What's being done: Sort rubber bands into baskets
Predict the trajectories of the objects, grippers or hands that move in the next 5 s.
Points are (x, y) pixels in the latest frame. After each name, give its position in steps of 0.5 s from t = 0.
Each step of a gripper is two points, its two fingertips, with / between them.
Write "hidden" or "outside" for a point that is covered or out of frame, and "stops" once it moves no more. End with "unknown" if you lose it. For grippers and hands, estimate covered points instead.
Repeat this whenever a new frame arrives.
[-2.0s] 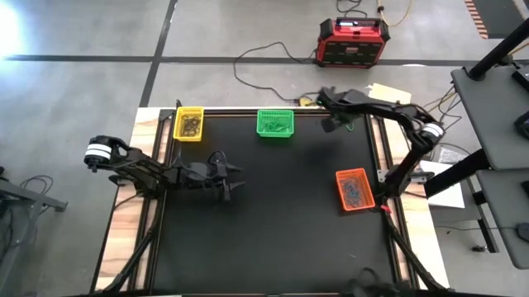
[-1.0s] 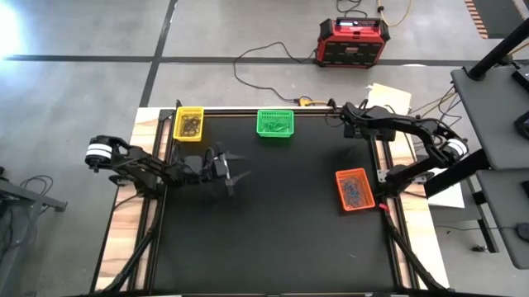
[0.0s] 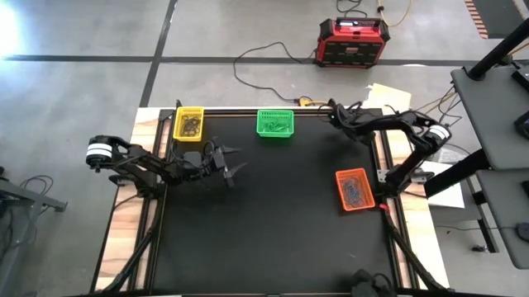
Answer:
left gripper: (242, 149)/(247, 163) (243, 150)/(248, 164) (244, 153)/(248, 166) (235, 153)/(241, 167) (234, 153)/(240, 167) (234, 153)/(239, 167) (234, 153)/(239, 166) (235, 163)/(239, 176) (235, 182)/(236, 196) (231, 190)/(229, 206) (228, 193)/(227, 209)
right gripper: (350, 124)/(347, 130) (350, 125)/(347, 130) (349, 125)/(347, 129) (337, 131)/(337, 134) (343, 128)/(342, 132) (347, 126)/(346, 131) (348, 127)/(347, 130) (330, 131)/(330, 133) (298, 134)/(298, 137) (283, 129)/(283, 132) (272, 125)/(274, 130)

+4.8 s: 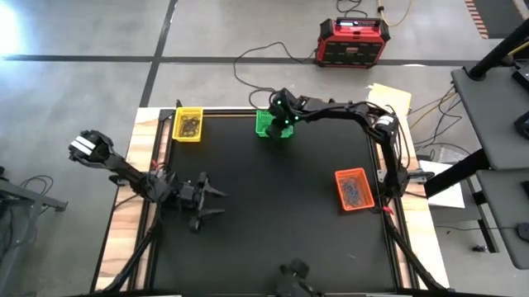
left gripper: (228, 196)/(226, 211) (228, 190)/(229, 205) (223, 178)/(225, 193) (215, 166)/(219, 179) (205, 165)/(210, 177) (196, 170)/(201, 181) (200, 175)/(202, 188) (213, 181)/(210, 196) (210, 173)/(207, 188) (210, 171)/(210, 186) (213, 171)/(212, 186)
right gripper: (274, 126)/(274, 129) (269, 124)/(274, 132) (277, 129)/(279, 140) (305, 149)/(303, 157) (328, 164)/(328, 168) (333, 169)/(333, 172) (335, 171)/(335, 173) (334, 169)/(334, 172) (333, 172)/(333, 174) stops

